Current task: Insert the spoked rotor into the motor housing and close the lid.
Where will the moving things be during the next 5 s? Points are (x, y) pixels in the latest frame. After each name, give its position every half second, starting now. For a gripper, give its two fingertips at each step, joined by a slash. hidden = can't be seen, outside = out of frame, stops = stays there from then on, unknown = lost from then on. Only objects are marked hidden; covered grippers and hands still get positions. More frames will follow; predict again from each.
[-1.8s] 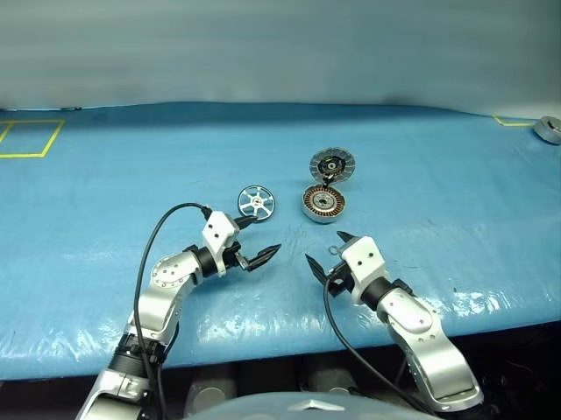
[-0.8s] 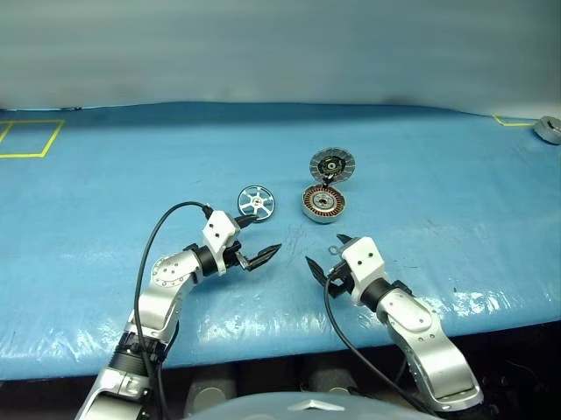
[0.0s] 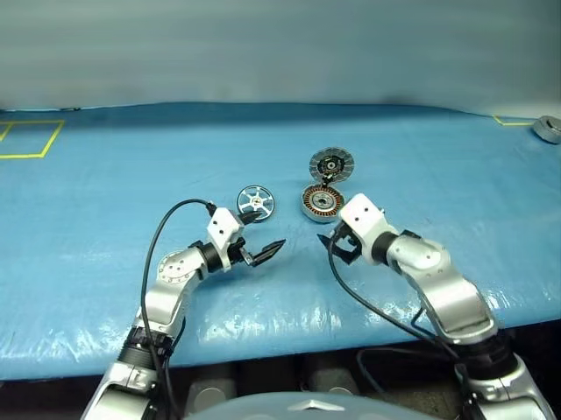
motor housing with copper coils: (323, 204) (323, 204) (323, 204) (323, 205) (309, 220) (291, 257) (296, 249) stops
round motor lid: (332, 165) (333, 165) (333, 165) (331, 166) (312, 184) (291, 216) (295, 208) stops
left gripper: (262, 212)/(286, 240) (263, 215)/(286, 243) (263, 219)/(286, 246) (266, 221)/(288, 249) (262, 219)/(287, 245) (257, 218)/(280, 244) (258, 219)/(280, 247) (266, 225)/(287, 257) (275, 231)/(293, 267) (286, 241)/(302, 279) (288, 241)/(304, 279)
right gripper: (317, 234)/(345, 217) (315, 229)/(341, 212) (313, 224)/(337, 206) (311, 219)/(330, 203) (301, 234)/(316, 220) (284, 273)/(299, 257) (288, 265)/(304, 249) (301, 265)/(320, 250) (314, 265)/(336, 252) (321, 262)/(345, 251) (317, 257)/(338, 246)

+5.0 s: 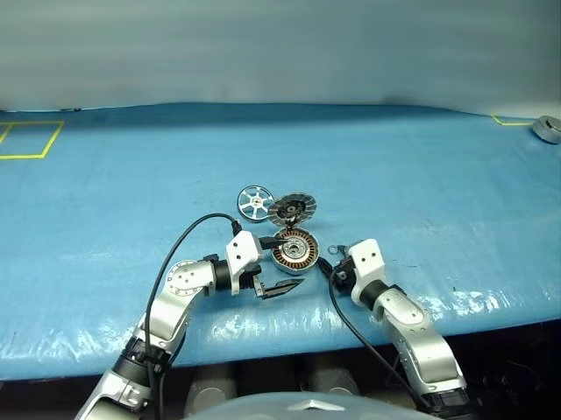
small metal ring washer: (333, 250) (335, 251) (306, 250) (294, 250) stops
left gripper: (288, 241)/(304, 279) (286, 238)/(302, 276) (276, 233)/(292, 270) (270, 232)/(287, 267) stops
right gripper: (317, 257)/(338, 246) (330, 254)/(338, 249) (302, 254)/(310, 247) (291, 253)/(298, 246) (291, 251)/(298, 243) stops

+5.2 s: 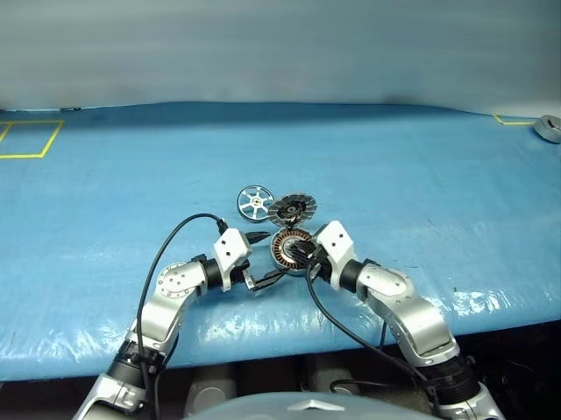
right gripper: (288, 250)/(295, 242) (290, 249)/(297, 241) (286, 255)/(300, 239) (289, 247)/(299, 237) (290, 245)/(295, 240) (288, 246)/(292, 242) (290, 234)/(294, 231) (295, 241)/(298, 238) (289, 242)/(293, 239) stops

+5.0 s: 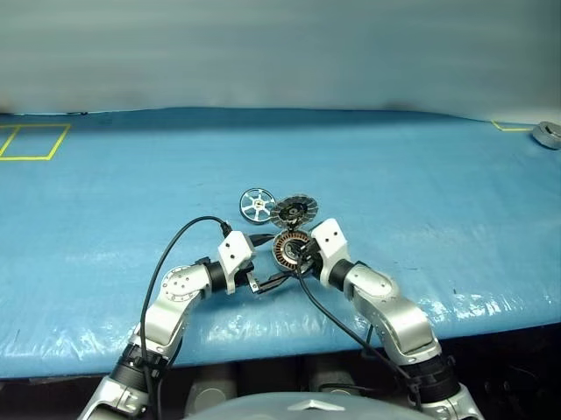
left gripper: (276, 235)/(295, 271) (272, 229)/(290, 264) (243, 190)/(263, 219) (249, 175)/(259, 210) (259, 185)/(264, 218) (260, 181)/(266, 213) (266, 179)/(268, 204) (266, 191)/(264, 210) (269, 197)/(266, 213) (260, 196)/(258, 210) (260, 196)/(257, 210)
right gripper: (288, 245)/(292, 241) (292, 241)/(295, 238) (300, 270)/(302, 266) (296, 266)/(299, 262) (298, 271)/(301, 268) (301, 270)/(303, 268) (297, 271)/(300, 268) (299, 274)/(302, 271) stops

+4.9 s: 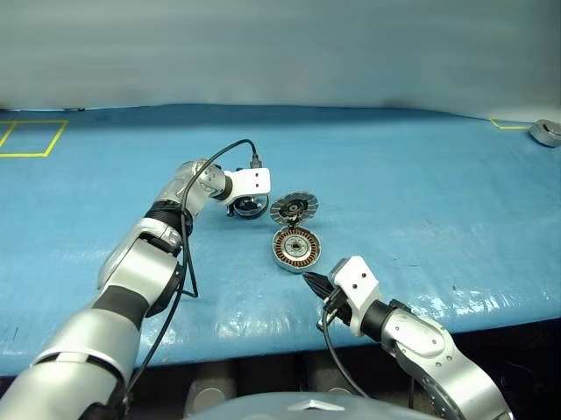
spoked rotor: (250, 201) (244, 205) (252, 241) (289, 239) (299, 238) (300, 240) (296, 239) (299, 240) (304, 246) stops
left gripper: (262, 195)/(259, 210) (252, 199)/(249, 209) (252, 230)/(251, 246) (287, 226)/(287, 245) (300, 225)/(300, 242) (302, 228)/(301, 244) (296, 227)/(295, 243) (299, 229)/(296, 245) (305, 220)/(302, 239) (272, 188)/(281, 205) (308, 191)/(312, 197)
right gripper: (302, 275)/(304, 272) (306, 274)/(308, 271) (314, 272)/(316, 269) (325, 272)/(328, 269) (326, 273)/(328, 270) (323, 275)/(325, 272) (321, 275)/(324, 272) (321, 274)/(323, 271) (322, 275)/(323, 272) (313, 259)/(316, 256) (311, 265)/(314, 262)

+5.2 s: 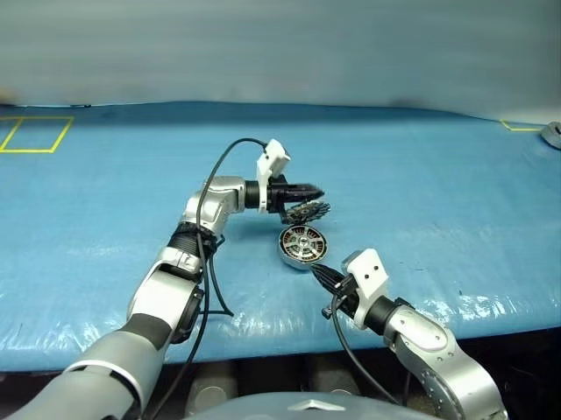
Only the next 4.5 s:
motor housing with copper coils: (303, 248) (304, 249) (306, 249) (305, 246) (306, 246) (302, 244) (299, 247) (301, 263) stops
round motor lid: (305, 213) (306, 234) (308, 245) (305, 240) (307, 241) (302, 239) (299, 242) (301, 256) stops
left gripper: (323, 192)/(324, 194) (320, 244)/(322, 248) (311, 274)/(312, 278) (288, 261)/(289, 264) (262, 255)/(263, 257) (268, 256)/(268, 259) (275, 252)/(275, 256) (283, 237)/(285, 240) (286, 252)/(287, 256) (280, 254)/(281, 257)
right gripper: (310, 267)/(313, 264) (316, 268)/(319, 265) (320, 258)/(323, 255) (312, 233)/(321, 226) (292, 242)/(320, 220) (288, 242)/(315, 223) (286, 246)/(310, 229) (288, 261)/(311, 243) stops

